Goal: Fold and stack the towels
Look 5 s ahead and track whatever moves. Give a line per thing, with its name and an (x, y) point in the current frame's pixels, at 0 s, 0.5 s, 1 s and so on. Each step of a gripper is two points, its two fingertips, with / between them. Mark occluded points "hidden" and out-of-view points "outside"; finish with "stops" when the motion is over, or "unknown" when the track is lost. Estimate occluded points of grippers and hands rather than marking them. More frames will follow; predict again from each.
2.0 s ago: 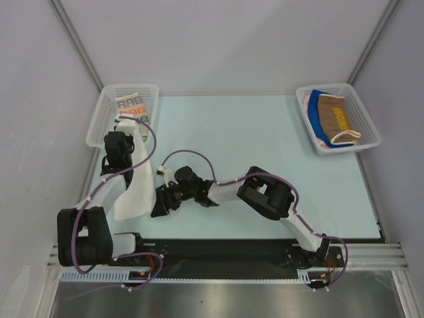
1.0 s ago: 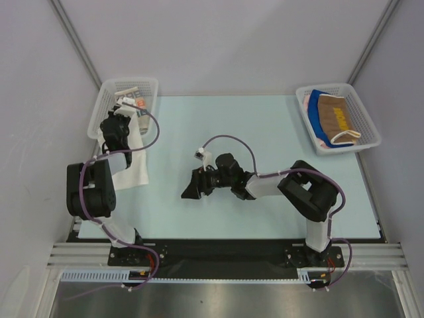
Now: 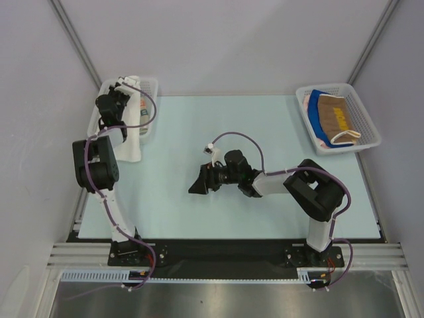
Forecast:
white towel: (126, 122) (126, 116) (126, 110) (128, 108) (130, 107) stops
robot's left gripper: (120, 83)/(120, 83) (120, 77)/(120, 77) (122, 75)/(122, 75) (122, 74)/(125, 76) (109, 66)/(130, 72) (104, 64)/(126, 67) (106, 69)/(129, 64) (187, 93)/(212, 94) (178, 140)/(203, 144) (177, 160)/(201, 163) (178, 161)/(201, 164)
robot's right gripper: (189, 190)/(196, 186) (190, 187)/(197, 184) (190, 186)/(197, 183) (190, 187)/(197, 184) (191, 187)/(197, 185) (191, 187)/(197, 185) (193, 185)/(202, 182) (230, 112)/(246, 112) (323, 104)/(337, 113) (341, 125)/(350, 133) (334, 126)/(340, 131)

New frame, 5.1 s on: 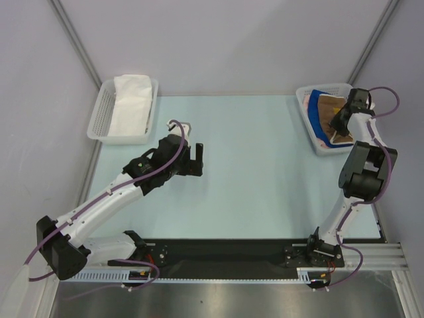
brown and yellow bear towel: (337, 119) (337, 119) (327, 111) (267, 95) (256, 139) (258, 147) stops
robot's left gripper: (178, 161)/(201, 164) (178, 161)/(201, 164) (177, 161)/(201, 164) (171, 157)/(196, 159) (171, 157)/(195, 158) (194, 175)/(214, 174) (210, 170)/(227, 167) (231, 160)/(240, 158) (238, 159)/(245, 157) (238, 158)/(238, 158) (218, 125)/(220, 124)
robot's right gripper: (333, 127)/(338, 132) (332, 133)/(334, 135) (336, 93)/(336, 93) (298, 56)/(298, 56) (258, 104)/(258, 104) (266, 142)/(282, 146) (251, 164)/(261, 164) (253, 181)/(261, 179) (255, 179)/(264, 177) (264, 164)/(264, 164) (259, 133)/(259, 133)

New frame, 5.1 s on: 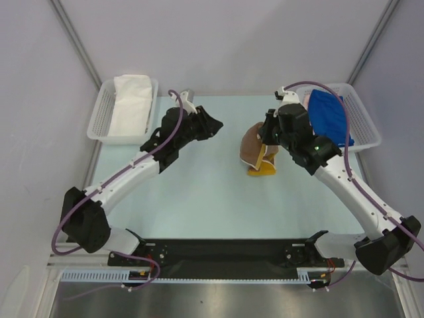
brown and yellow bear towel: (259, 148) (258, 151) (257, 152) (255, 152) (253, 153) (251, 154) (251, 153) (245, 149) (232, 133) (221, 111) (216, 127)
robot's left gripper: (218, 126)/(222, 125) (239, 173)/(248, 169) (253, 171)/(259, 167) (251, 173)/(257, 168) (250, 171)/(256, 165) (247, 168)/(252, 163) (247, 164)/(249, 161) (236, 151)/(236, 151) (215, 106)/(215, 106) (205, 63)/(205, 63) (199, 155)/(199, 155)
robot's right gripper: (259, 131)/(259, 131) (252, 139)/(252, 139) (248, 138)/(248, 138) (246, 135)/(246, 135) (246, 135)/(246, 135) (247, 136)/(247, 136) (249, 135)/(249, 135) (259, 132)/(259, 132) (263, 110)/(263, 110) (256, 64)/(256, 64) (240, 155)/(240, 155)

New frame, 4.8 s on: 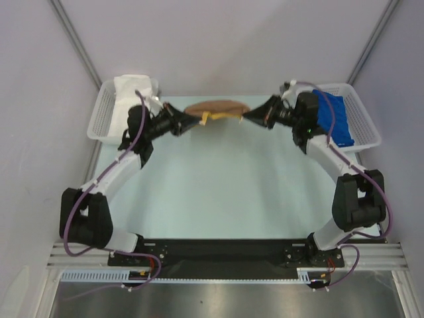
brown and yellow bear towel: (217, 111) (214, 157) (215, 164) (215, 166) (216, 170) (217, 174) (217, 174) (217, 174) (217, 174) (217, 174) (217, 170)
robot's left gripper: (201, 119)/(201, 119) (194, 190)/(196, 187) (187, 201)/(192, 197) (187, 203)/(194, 200) (189, 218)/(193, 216) (185, 218)/(192, 215) (192, 124)/(200, 121) (184, 129)/(193, 127) (184, 127)/(193, 125) (184, 126)/(193, 124) (189, 125)/(190, 124)
robot's right gripper: (243, 115)/(243, 115) (245, 190)/(246, 191) (255, 202)/(259, 204) (249, 207)/(253, 207) (248, 216)/(250, 215) (251, 216)/(257, 216) (252, 126)/(256, 127) (244, 116)/(248, 118) (236, 120)/(240, 121) stops

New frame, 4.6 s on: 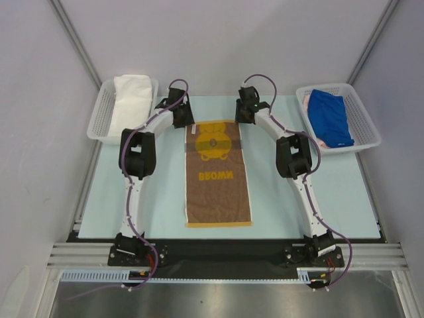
brown and yellow bear towel: (217, 174) (217, 169) (217, 164) (216, 162) (216, 159) (216, 158) (216, 163) (216, 168) (217, 172) stops
robot's left gripper: (185, 126)/(193, 124) (191, 124)/(191, 124) (195, 107)/(195, 107) (193, 90)/(193, 90) (191, 105)/(191, 105) (188, 126)/(188, 126) (188, 158)/(188, 158) (188, 168)/(188, 168) (183, 183)/(191, 180) (186, 178)/(195, 173) (195, 170)/(202, 166)
robot's right gripper: (237, 121)/(241, 121) (239, 121)/(239, 121) (247, 108)/(247, 108) (249, 91)/(249, 91) (247, 106)/(247, 106) (249, 127)/(249, 127) (247, 158)/(247, 158) (246, 167)/(246, 167) (243, 181)/(252, 181) stops

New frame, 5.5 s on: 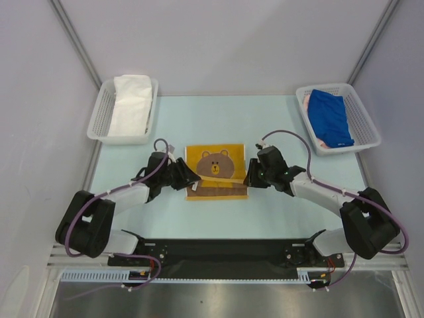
robot's left gripper: (194, 181)/(200, 178) (196, 157)/(203, 153) (197, 168)/(203, 164) (196, 176)/(202, 173) (196, 179)/(202, 176) (196, 173)/(203, 170) (197, 168)/(204, 165) (194, 176)/(201, 173) (187, 192)/(194, 189) (184, 195)/(193, 191) (186, 196)/(192, 193)
robot's right gripper: (244, 182)/(249, 183) (245, 190)/(250, 190) (245, 175)/(249, 176) (245, 176)/(249, 176) (242, 178)/(246, 178) (243, 188)/(247, 188) (241, 193)/(246, 193) (240, 193)/(244, 193) (242, 192)/(247, 191) (245, 191)/(251, 191) (245, 192)/(251, 192)

